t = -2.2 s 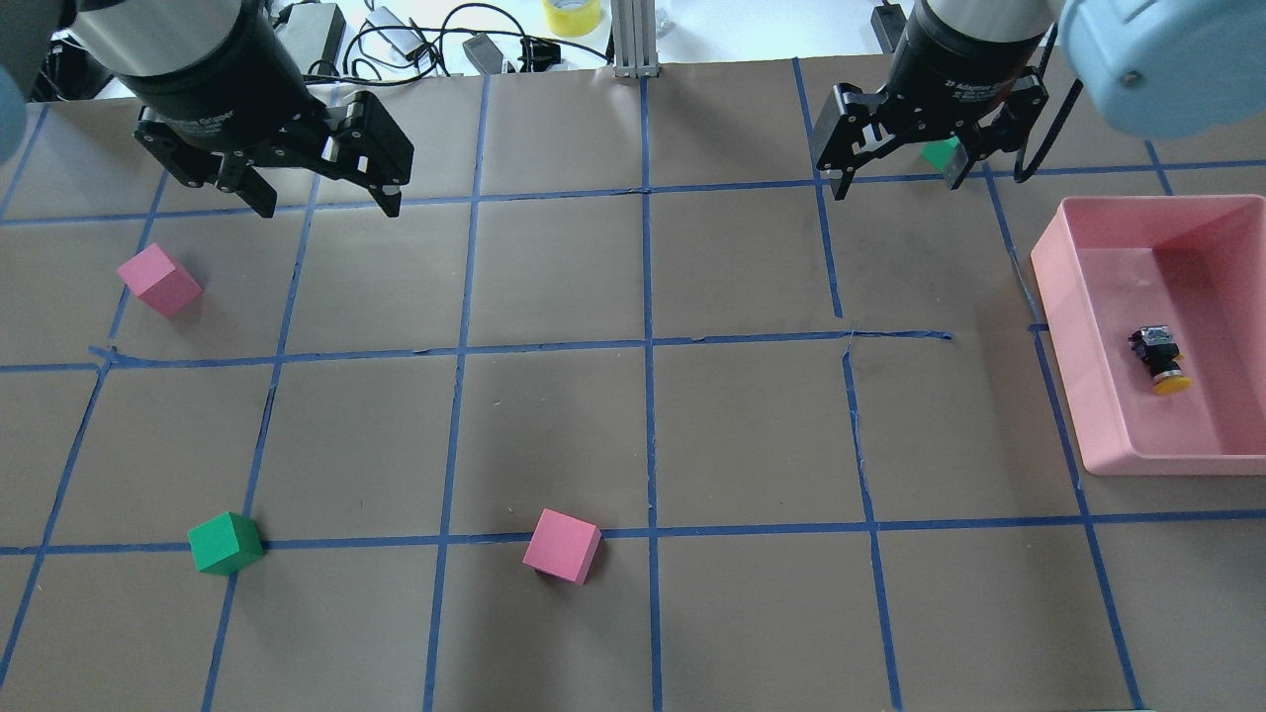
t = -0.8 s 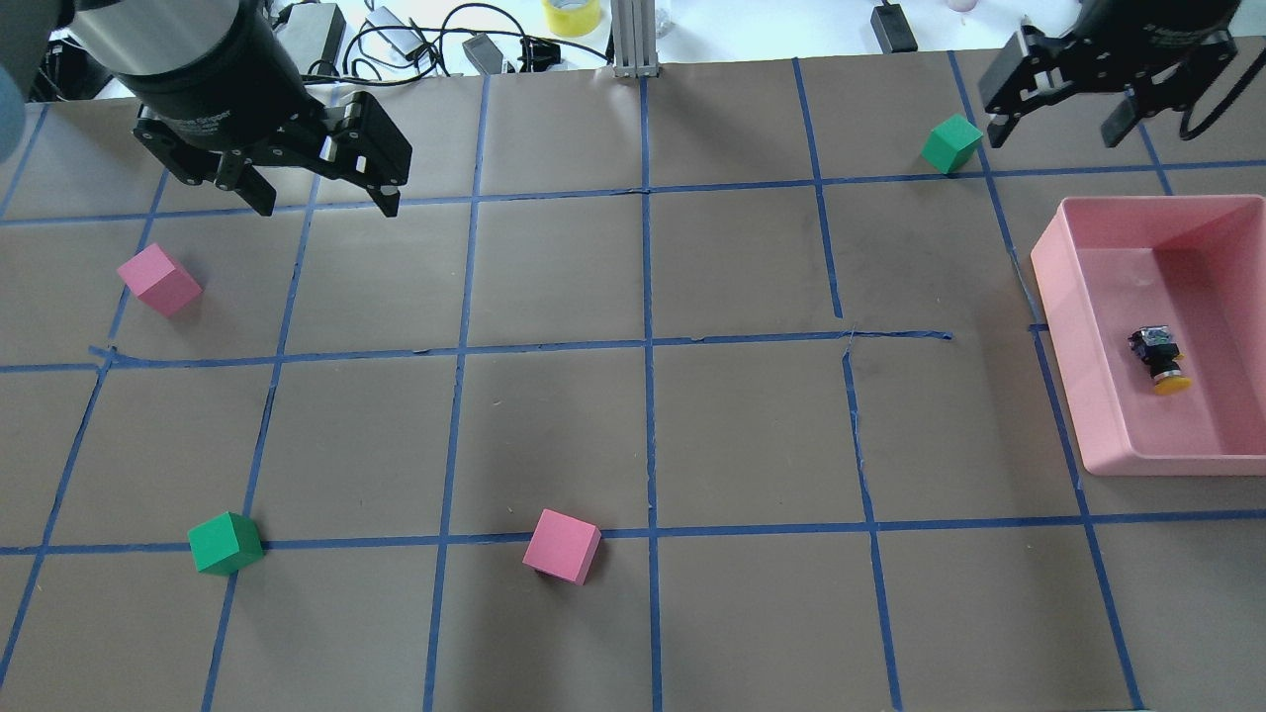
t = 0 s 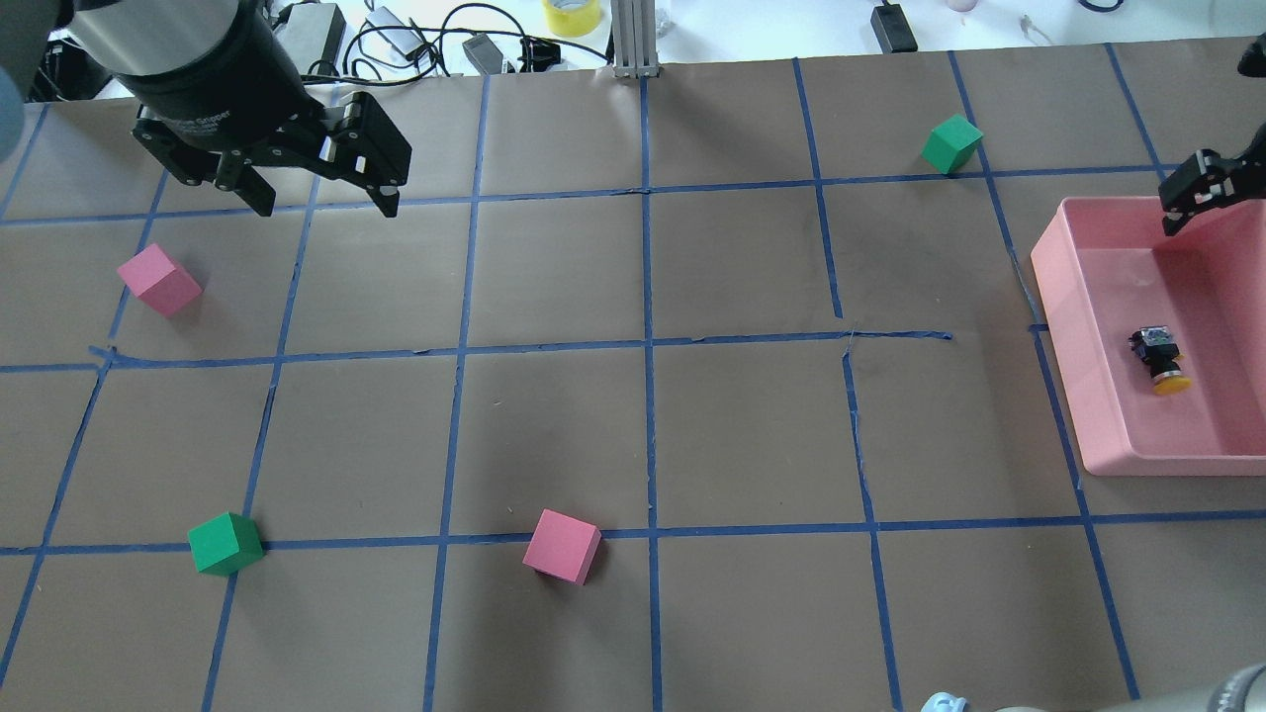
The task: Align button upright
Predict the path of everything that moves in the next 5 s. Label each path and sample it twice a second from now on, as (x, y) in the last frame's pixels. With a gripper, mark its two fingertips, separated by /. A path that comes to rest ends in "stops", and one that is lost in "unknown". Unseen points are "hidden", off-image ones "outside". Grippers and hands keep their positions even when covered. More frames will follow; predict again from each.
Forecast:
black button with yellow cap: (1159, 358) (1159, 358) (1159, 358) (1159, 358) (1159, 358) (1159, 358) (1159, 358) (1159, 358) (1159, 358) (1153, 354) (1189, 308)
robot's right gripper: (1175, 221)/outside (1154, 281)/(1237, 284) (1146, 298)/(1224, 298) (1143, 306)/(1221, 306) (1140, 310)/(1216, 311) (1125, 326)/(1199, 328) (1119, 332)/(1192, 334) (1116, 335)/(1188, 338) (1117, 341)/(1182, 343) (1134, 341)/(1165, 342) (1167, 294)/(1202, 294)

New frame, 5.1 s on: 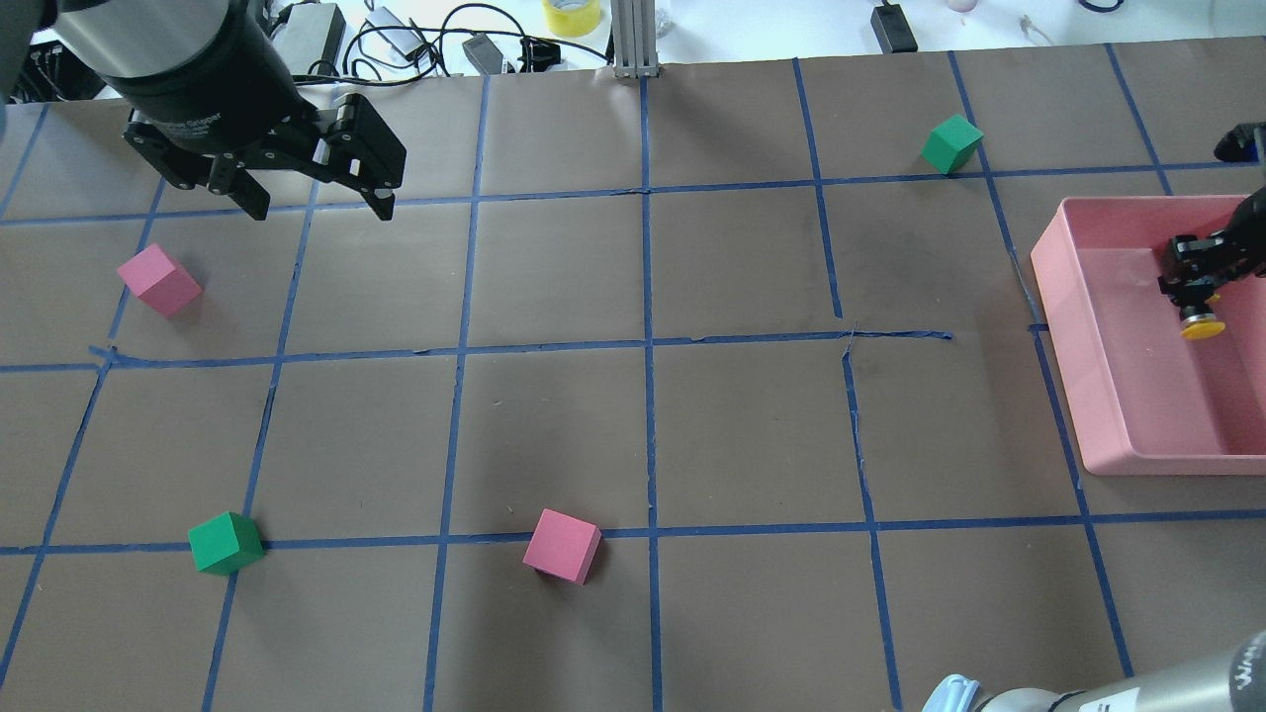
black button with yellow cap: (1193, 303) (1170, 180) (1046, 130) (845, 192) (705, 261) (642, 313) (627, 339) (630, 353) (635, 366) stops
robot's left gripper: (271, 211)/(386, 210) (274, 209)/(389, 206) (277, 198)/(390, 195) (274, 189)/(386, 186) (272, 198)/(381, 198) (269, 197)/(379, 197) (273, 189)/(382, 188) stops
robot's right gripper: (1171, 285)/(1207, 284) (1168, 152)/(1207, 146) (1020, 103)/(1059, 94) (813, 166)/(848, 164) (680, 237)/(712, 239) (623, 296)/(654, 298) (616, 322)/(646, 323) (616, 330)/(646, 331) (623, 349)/(653, 350) (607, 340)/(665, 342) (607, 285)/(684, 286)

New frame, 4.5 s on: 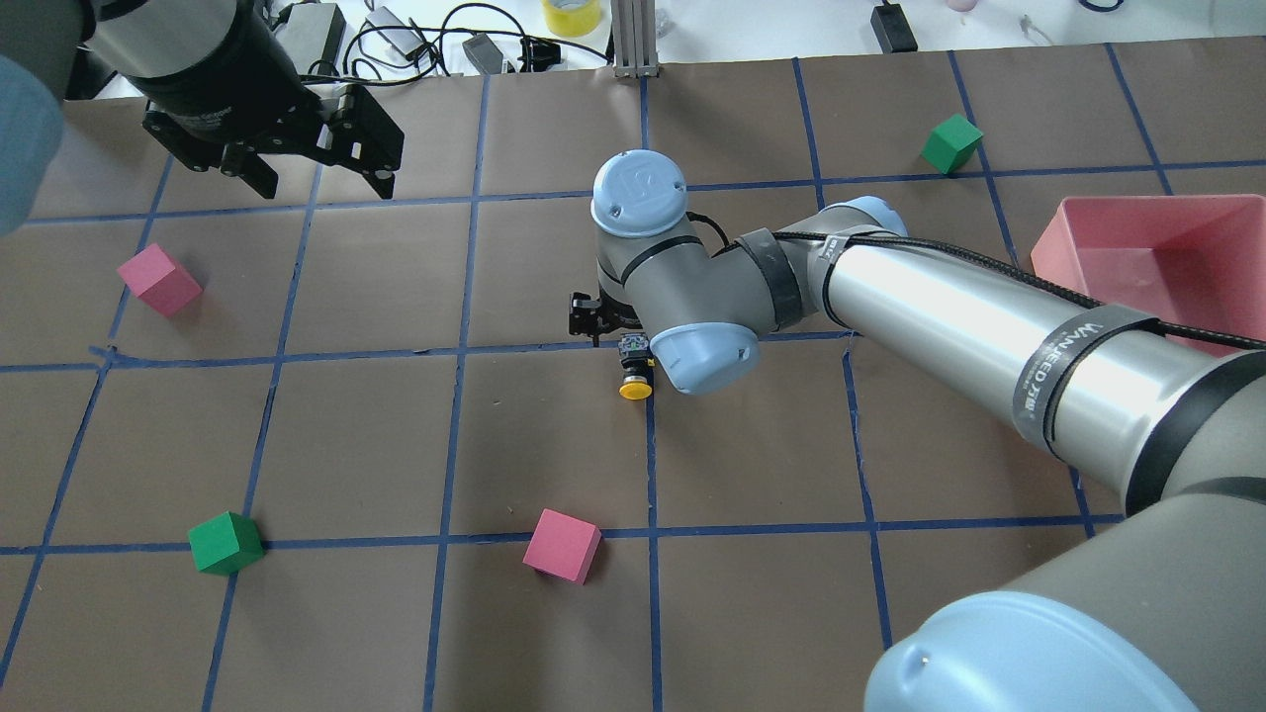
robot's left gripper: (279, 190)/(386, 189) (278, 189)/(385, 188) (279, 189)/(386, 188) (283, 189)/(389, 188) (283, 188)/(390, 187) (283, 185)/(389, 183) (283, 182)/(389, 180) (286, 191)/(393, 189) (302, 206)/(406, 201) (356, 226)/(457, 215) (455, 253)/(546, 241)
robot's right gripper: (606, 339)/(666, 341) (608, 285)/(685, 285) (752, 228)/(841, 230) (853, 222)/(959, 225) (873, 199)/(984, 200) (873, 180)/(984, 182) (873, 178)/(983, 179) (873, 182)/(983, 184) stops

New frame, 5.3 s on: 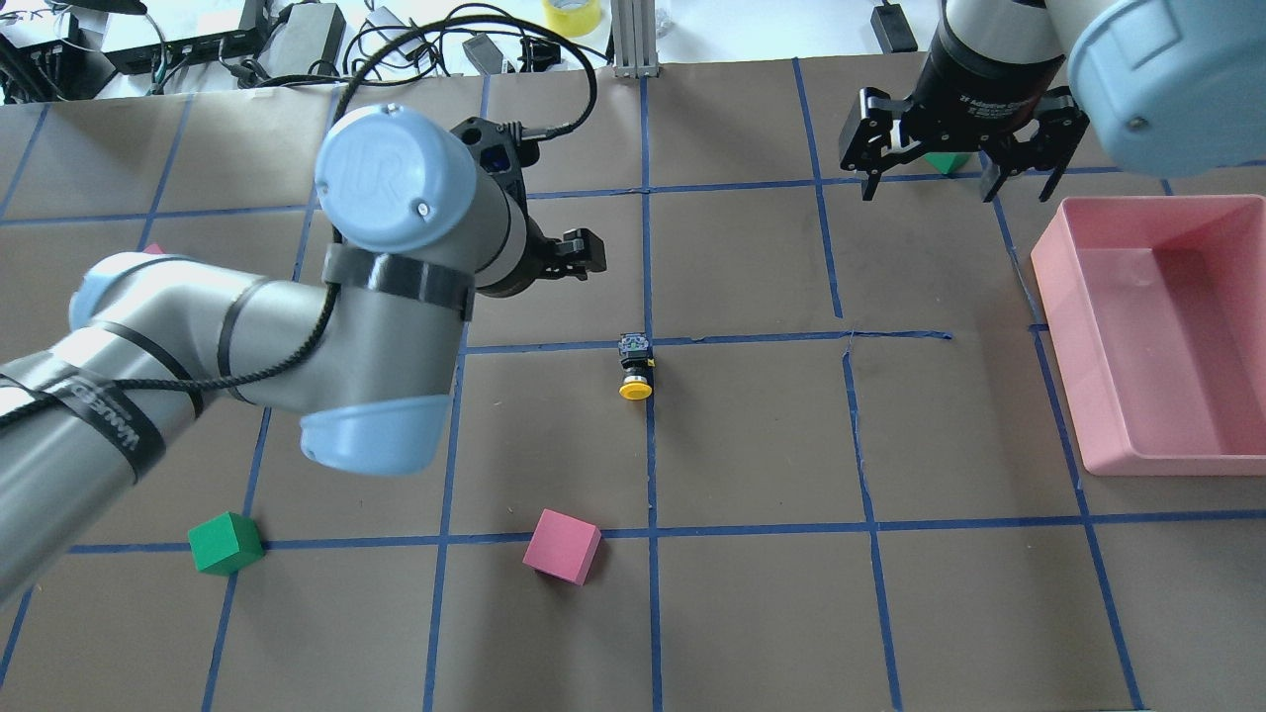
black button with yellow cap: (635, 368) (635, 368) (635, 368) (635, 368) hidden hidden hidden hidden (620, 289) (635, 297) (647, 306)
robot's left gripper: (495, 280)/(579, 267) (544, 331)/(620, 317) (579, 354)/(650, 342) (599, 370)/(661, 366) (607, 373)/(659, 372) (621, 361)/(648, 361) (601, 276)/(629, 275) (583, 269)/(610, 258) (625, 309)/(642, 287) (642, 309)/(654, 287) (648, 316)/(660, 294)

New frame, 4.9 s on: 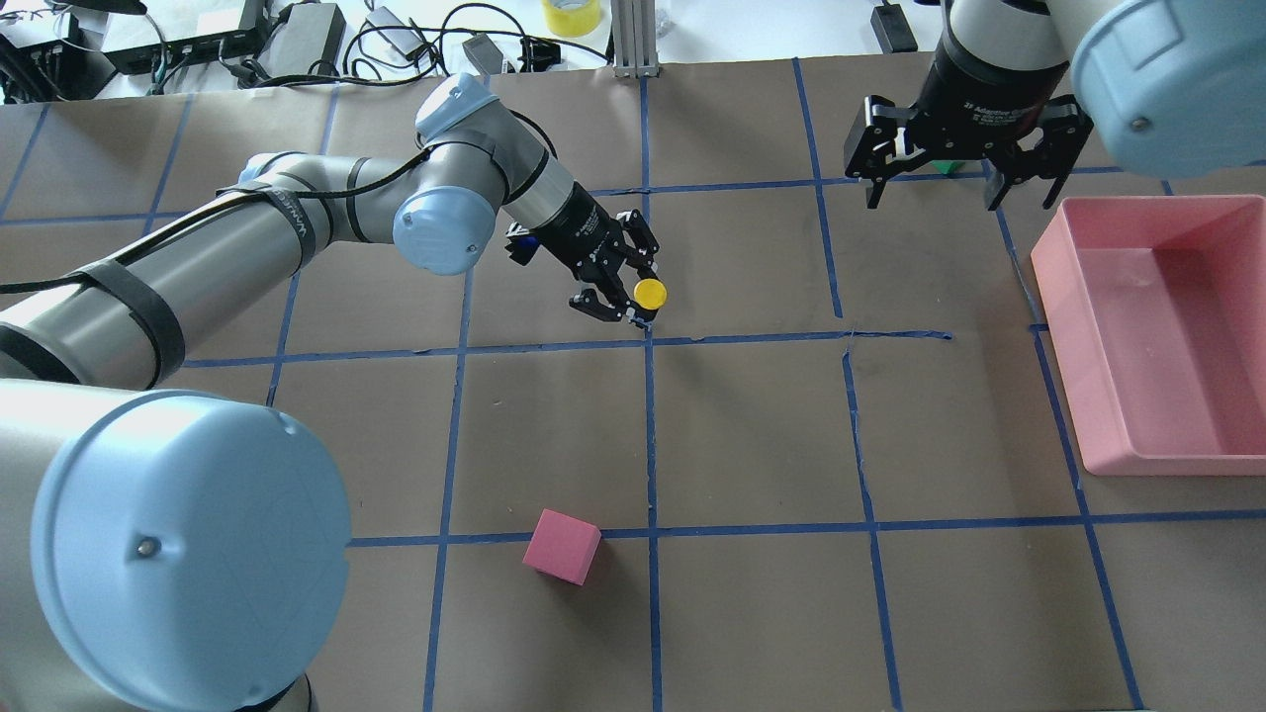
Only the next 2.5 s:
robot's left gripper: (648, 314)/(660, 292) (638, 337)/(662, 294) (600, 301)/(641, 241) (522, 259)/(592, 201) (425, 229)/(521, 192) (353, 188)/(456, 168)

